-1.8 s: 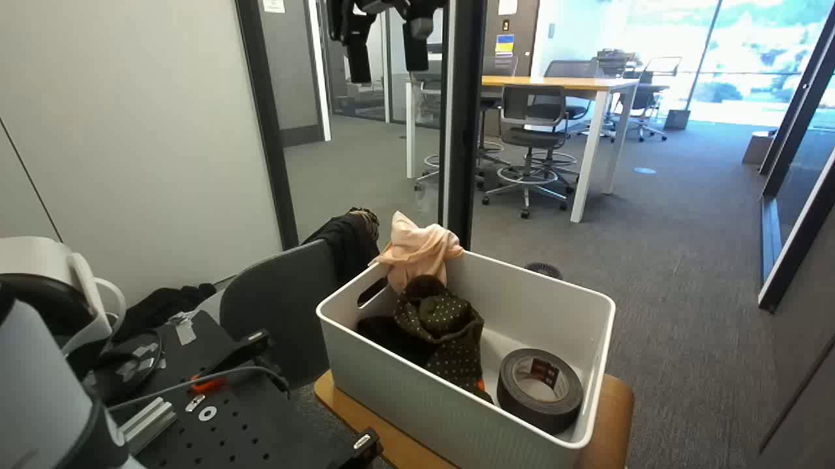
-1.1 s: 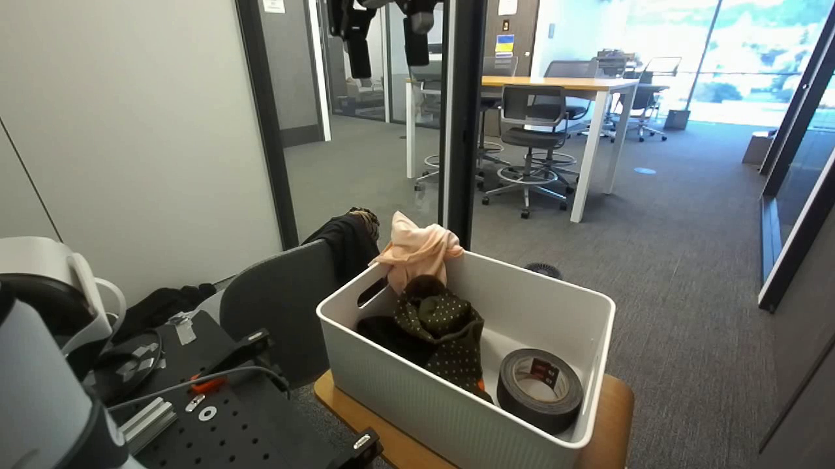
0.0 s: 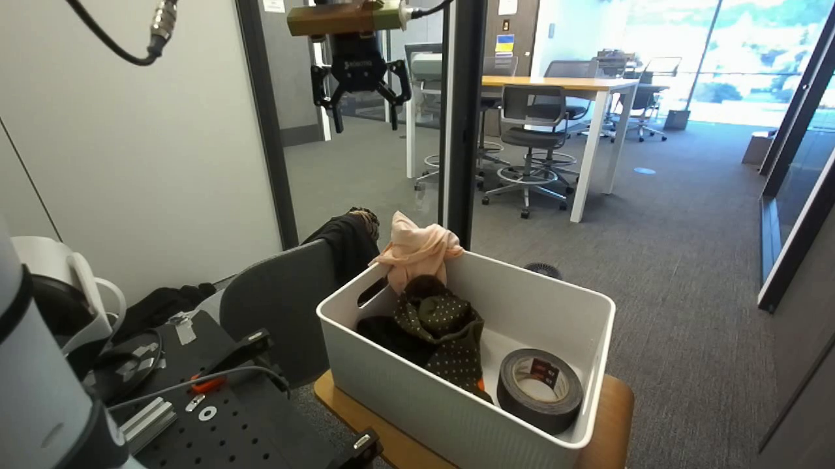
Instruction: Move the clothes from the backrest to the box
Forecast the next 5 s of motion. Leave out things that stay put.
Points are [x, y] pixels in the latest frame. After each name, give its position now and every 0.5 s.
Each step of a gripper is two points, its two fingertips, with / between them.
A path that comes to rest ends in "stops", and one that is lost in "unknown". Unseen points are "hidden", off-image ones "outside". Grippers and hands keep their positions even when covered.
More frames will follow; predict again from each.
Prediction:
gripper: [394, 129]/[343, 132] [362, 155]/[318, 156] [320, 173]/[282, 176] [288, 196]/[257, 202] [297, 217]/[272, 224] [318, 225]/[296, 233] [328, 240]/[308, 249] [329, 243]/[310, 251] [328, 245]/[313, 252] [324, 249]/[320, 250] [324, 249]/[321, 250]

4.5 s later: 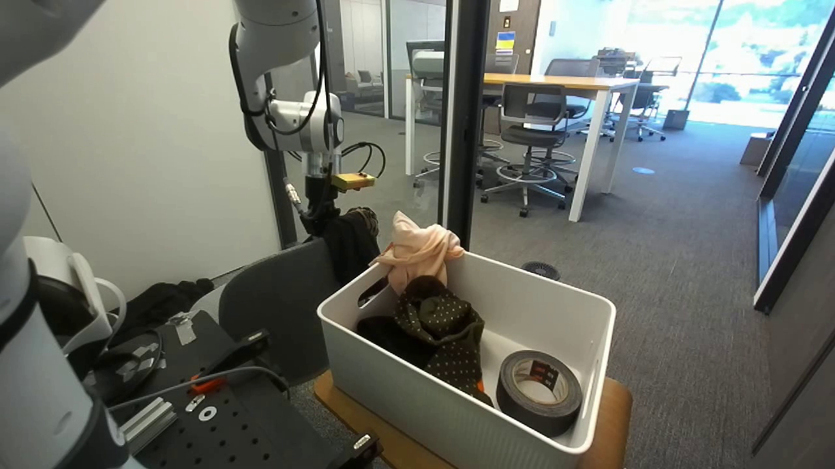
black garment: [347, 244] [345, 235] [343, 227] [356, 205] [399, 155] [455, 116] [509, 120] [499, 231] [482, 301] [457, 329] [451, 335]
tiger-print garment: [363, 231] hidden hidden hidden [384, 182] [412, 190] [440, 248] [458, 334] [457, 353] [465, 362] [469, 364]
gripper: [324, 249]/[320, 250] [324, 249]/[321, 250] [328, 232]/[324, 232] [358, 185]/[354, 184] [397, 124]/[392, 122] [440, 66]/[432, 63] [496, 56]/[485, 54] [494, 181]/[485, 178] [479, 243]/[471, 240] [452, 287]/[445, 283] [450, 302]/[444, 298]

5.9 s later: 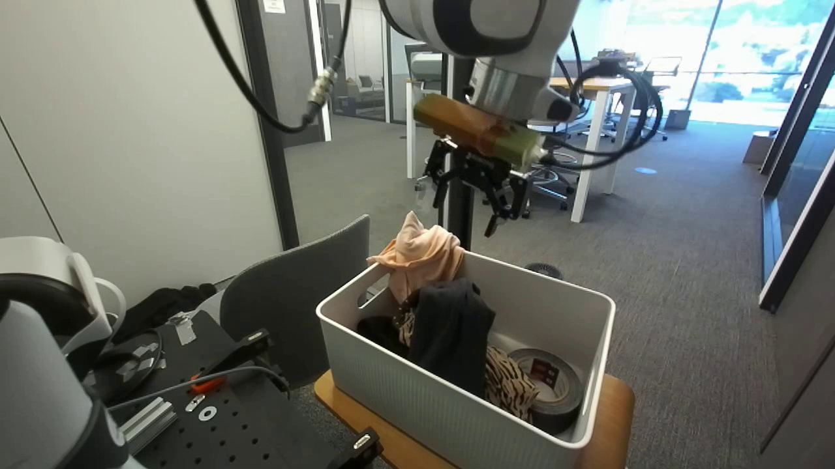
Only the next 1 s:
gripper: [488, 235]/[440, 210] [458, 160]/[403, 146] [393, 104]/[331, 94]

